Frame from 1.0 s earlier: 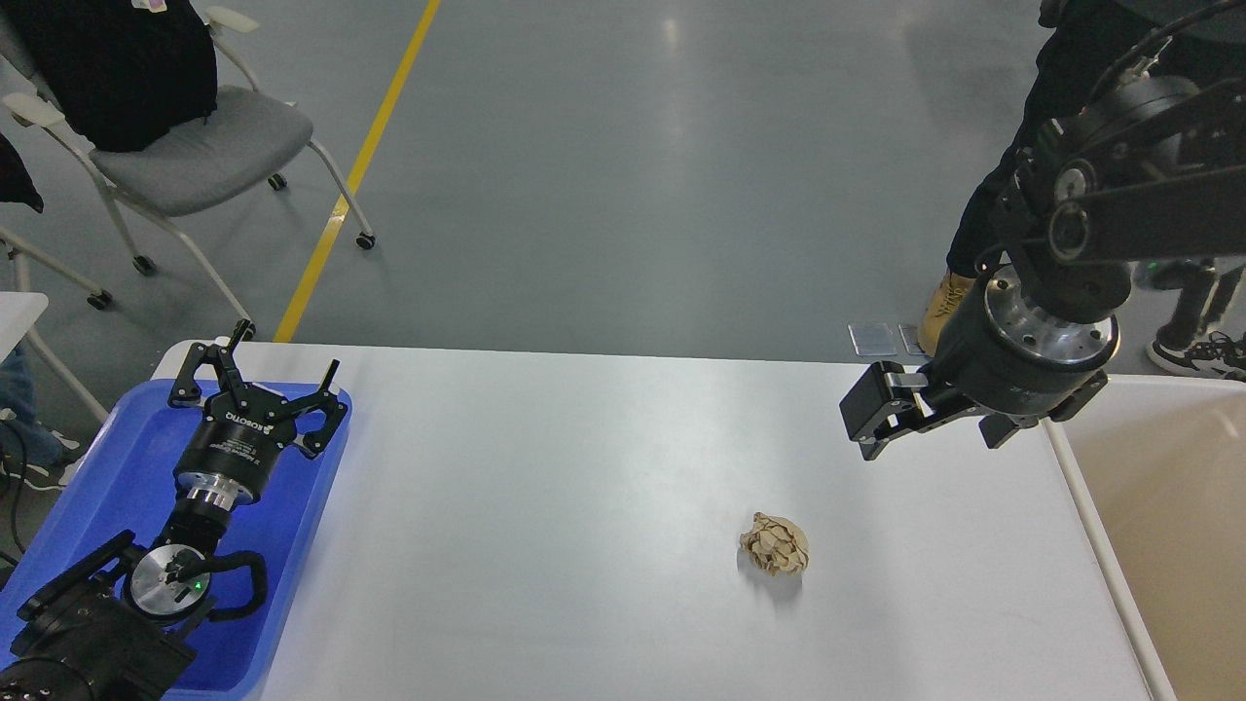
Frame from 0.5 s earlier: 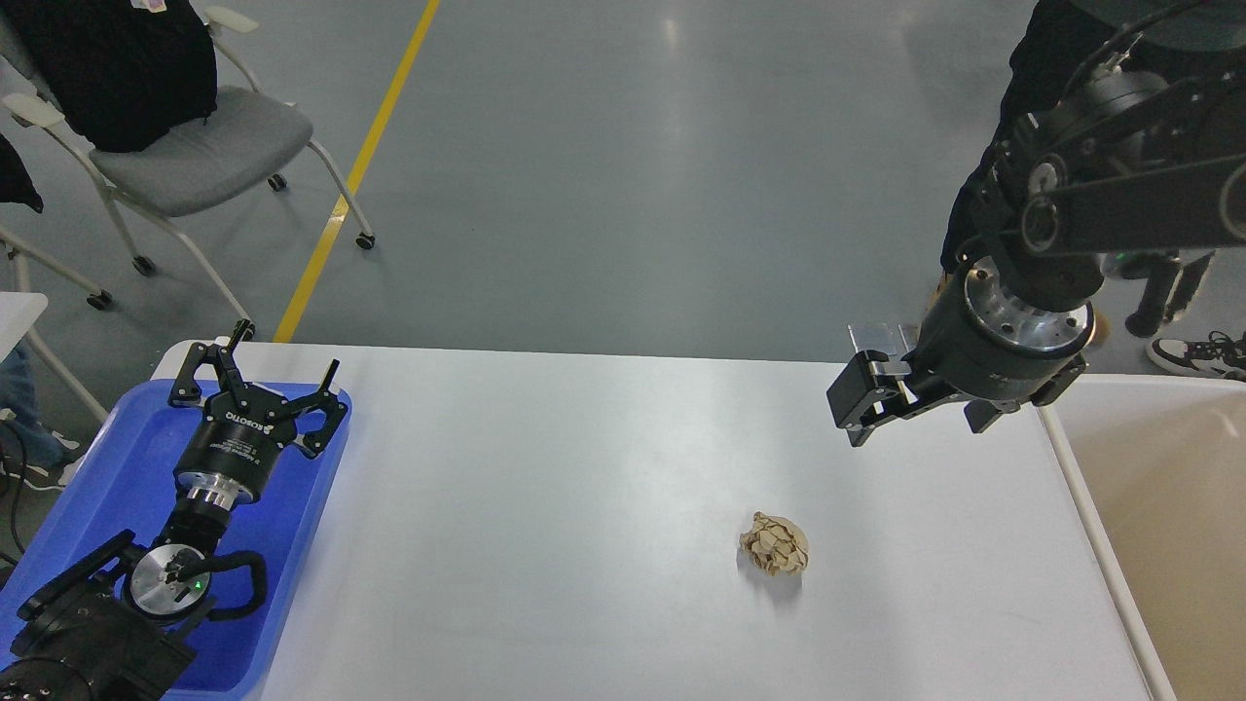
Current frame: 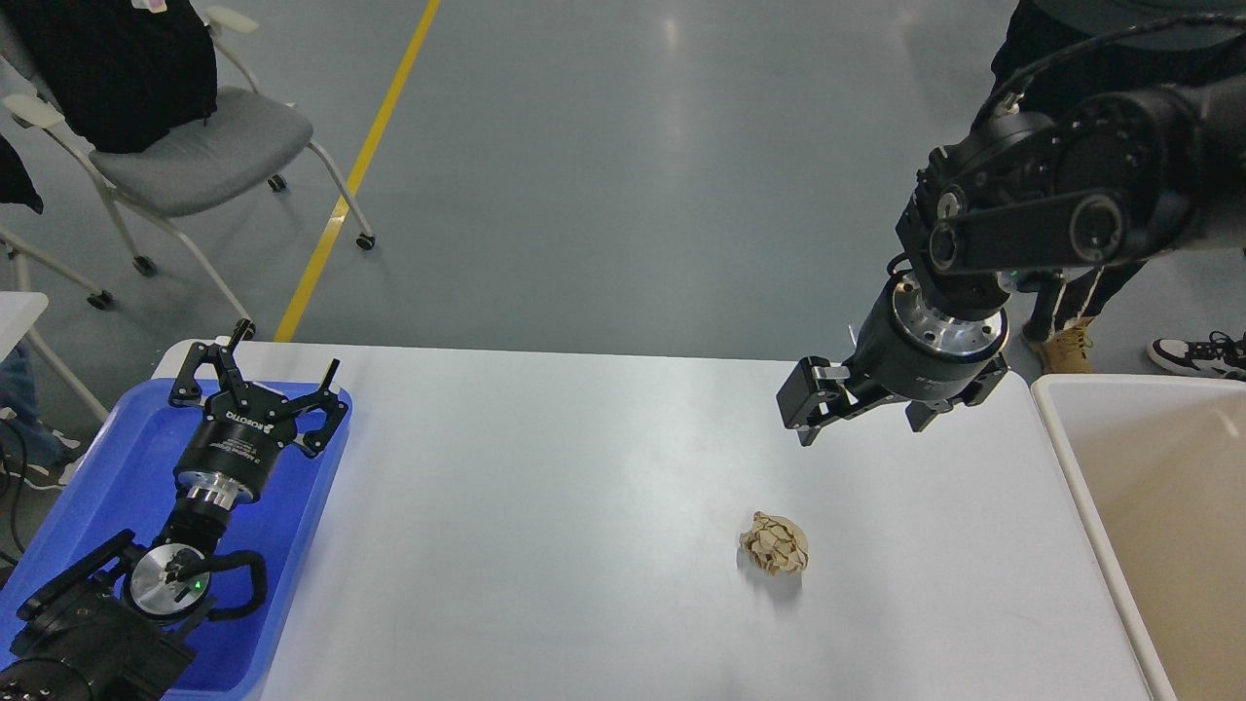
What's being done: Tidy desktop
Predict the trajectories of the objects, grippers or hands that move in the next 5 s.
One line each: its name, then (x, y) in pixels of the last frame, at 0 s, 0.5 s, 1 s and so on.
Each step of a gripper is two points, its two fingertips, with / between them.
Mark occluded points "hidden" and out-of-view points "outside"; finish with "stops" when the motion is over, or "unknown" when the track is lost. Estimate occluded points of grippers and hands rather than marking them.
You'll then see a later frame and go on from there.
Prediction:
crumpled brown paper ball: (775, 545) (775, 545) (775, 545) (775, 545) (775, 545) (775, 545) (776, 544) (778, 543) (781, 541) (766, 510) (836, 428)
robot's right gripper: (790, 418)/(888, 410) (728, 431)/(814, 429) (733, 475)/(811, 476) (744, 502)/(818, 503) (740, 507)/(812, 510) (739, 518)/(810, 523) (743, 523)/(814, 528) (748, 527)/(799, 532) (772, 536)/(772, 536) (756, 503)/(756, 503) (820, 429)/(820, 429)

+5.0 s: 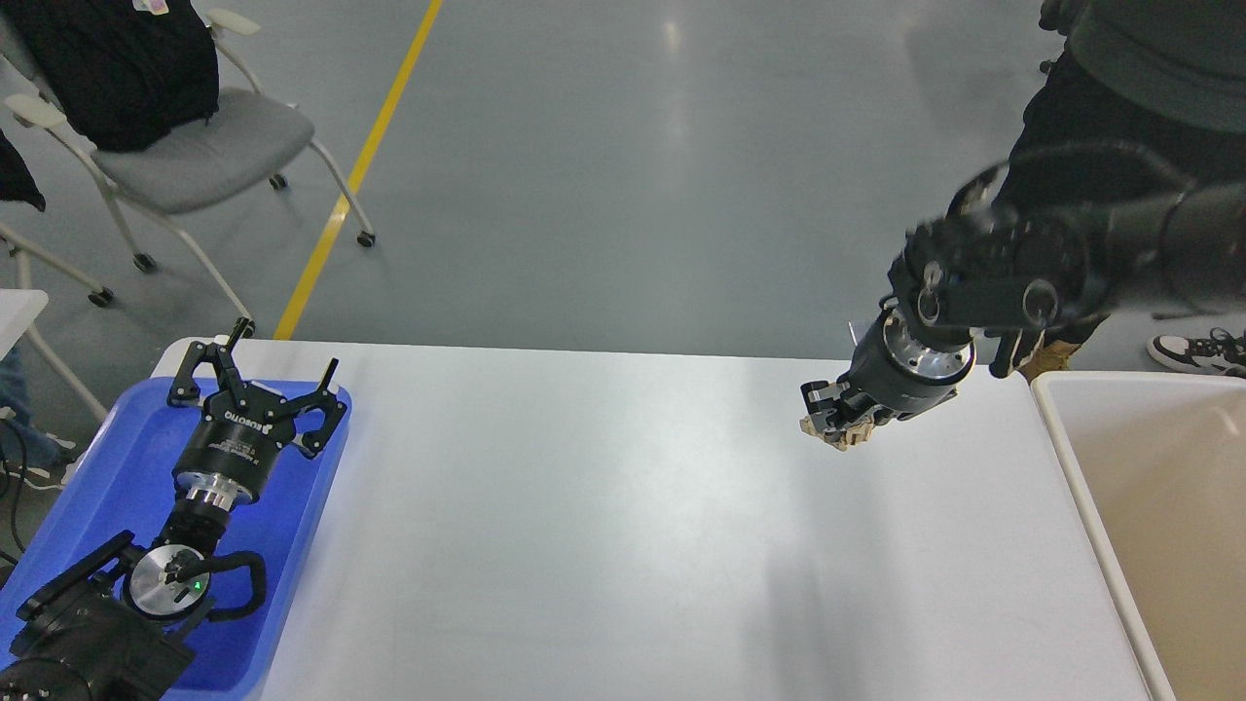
crumpled brown paper ball: (839, 425) (985, 302) (1238, 172) hidden hidden hidden (1179, 567) hidden hidden hidden hidden
robot's right gripper: (825, 424)/(825, 424) (947, 309)/(947, 309) (1233, 161)/(1233, 161) outside outside outside outside/(1238, 596) (1228, 469)/(1223, 547) (1159, 325)/(1137, 400) (1005, 254)/(963, 322) (861, 287)/(815, 348)

